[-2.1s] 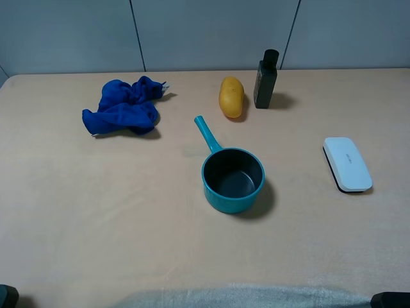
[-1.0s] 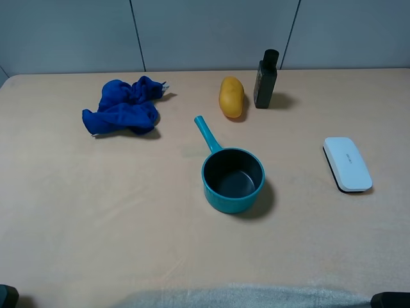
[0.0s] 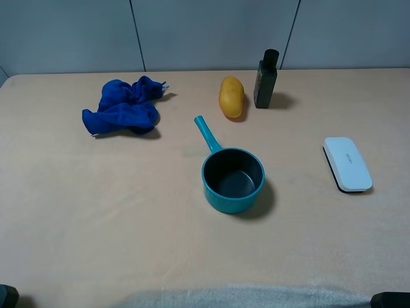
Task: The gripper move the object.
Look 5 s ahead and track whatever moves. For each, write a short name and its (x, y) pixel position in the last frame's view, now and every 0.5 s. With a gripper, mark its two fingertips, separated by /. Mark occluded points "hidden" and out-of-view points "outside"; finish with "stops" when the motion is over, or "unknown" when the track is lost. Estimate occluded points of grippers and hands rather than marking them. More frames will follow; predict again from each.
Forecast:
black robot gripper: outside (376, 25)/(407, 19) (331, 18)/(396, 13) (303, 19)/(359, 15) (278, 27)/(327, 22) (260, 43)/(304, 38) (255, 60)/(297, 55) (251, 71)/(291, 68) (249, 81)/(288, 78) (251, 82)/(285, 80) (258, 82)/(279, 80)

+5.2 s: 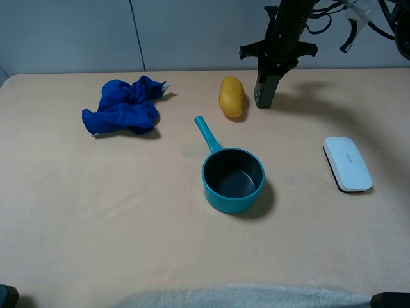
dark rectangular bottle with black cap: (268, 80) (272, 65) (268, 43) (247, 28) (221, 32) (195, 45) (158, 69) (152, 108) (151, 141) (160, 155) (166, 160)
black robot gripper: (261, 82)/(276, 80) (265, 67)/(281, 65) (260, 46)/(277, 44) (238, 32)/(258, 29) (211, 36)/(233, 31) (184, 50)/(209, 43) (146, 75)/(172, 64) (141, 115)/(166, 103) (142, 148)/(165, 135) (152, 163)/(172, 150) (158, 168)/(176, 155)

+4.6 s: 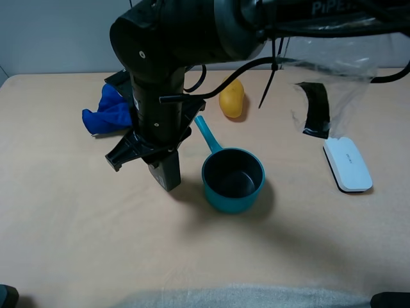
dark rectangular bottle with black cap: (163, 157) (167, 160) (170, 163) stops
black robot gripper: (154, 166)/(174, 153) (159, 169)/(177, 156) (161, 173)/(181, 157) (155, 170)/(186, 145) (149, 167)/(191, 134) (130, 150)/(182, 114) (152, 93)/(207, 65) (224, 53)/(278, 29) (301, 50)/(355, 24) (365, 60)/(409, 32) outside

